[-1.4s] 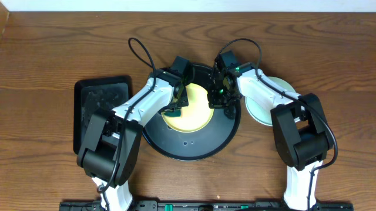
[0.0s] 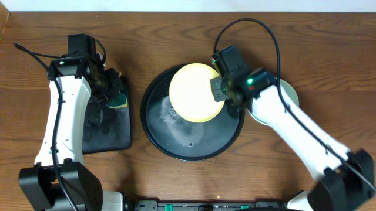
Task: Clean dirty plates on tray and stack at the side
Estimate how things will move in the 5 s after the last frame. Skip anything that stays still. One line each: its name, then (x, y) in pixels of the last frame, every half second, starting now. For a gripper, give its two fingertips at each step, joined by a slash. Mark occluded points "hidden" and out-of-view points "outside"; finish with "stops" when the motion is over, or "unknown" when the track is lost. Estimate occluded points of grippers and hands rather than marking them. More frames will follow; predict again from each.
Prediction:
yellow plate: (197, 93) (201, 85) (202, 82) (202, 93) (242, 86) (277, 94) (274, 98) stops
green and yellow sponge: (116, 94) (116, 94) (116, 94) (115, 94) (114, 95) (113, 97) (112, 104) (113, 111) stops
robot's left gripper: (116, 91)/(117, 90) (115, 91)/(116, 91) (114, 91)/(116, 91) (113, 92)/(115, 91) (113, 92)/(115, 92) (111, 93)/(113, 92) (109, 100)/(111, 100) (111, 108)/(117, 107) (100, 100)/(119, 95) (88, 83)/(111, 77) (88, 83)/(111, 77)
robot's right gripper: (223, 84)/(223, 84) (221, 80)/(221, 80) (221, 77)/(221, 77) (218, 83)/(218, 83) (281, 79)/(281, 79) (305, 101)/(305, 101) (281, 90)/(300, 96) (261, 79)/(284, 82) (262, 75)/(291, 79) (290, 74)/(329, 75) (297, 100)/(338, 99)

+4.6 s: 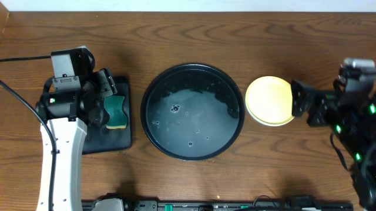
robot's left gripper: (88, 83)/(111, 77) (88, 83)/(111, 77) (88, 83)/(111, 77) (88, 83)/(111, 77) (88, 83)/(111, 77) (88, 83)/(111, 77) (82, 83)/(108, 77) (102, 107)/(126, 108) (107, 120)/(130, 121) stops
robot's right gripper: (294, 81)/(333, 82) (297, 98)/(338, 97) (282, 106)/(316, 104) (272, 121)/(302, 119) stops

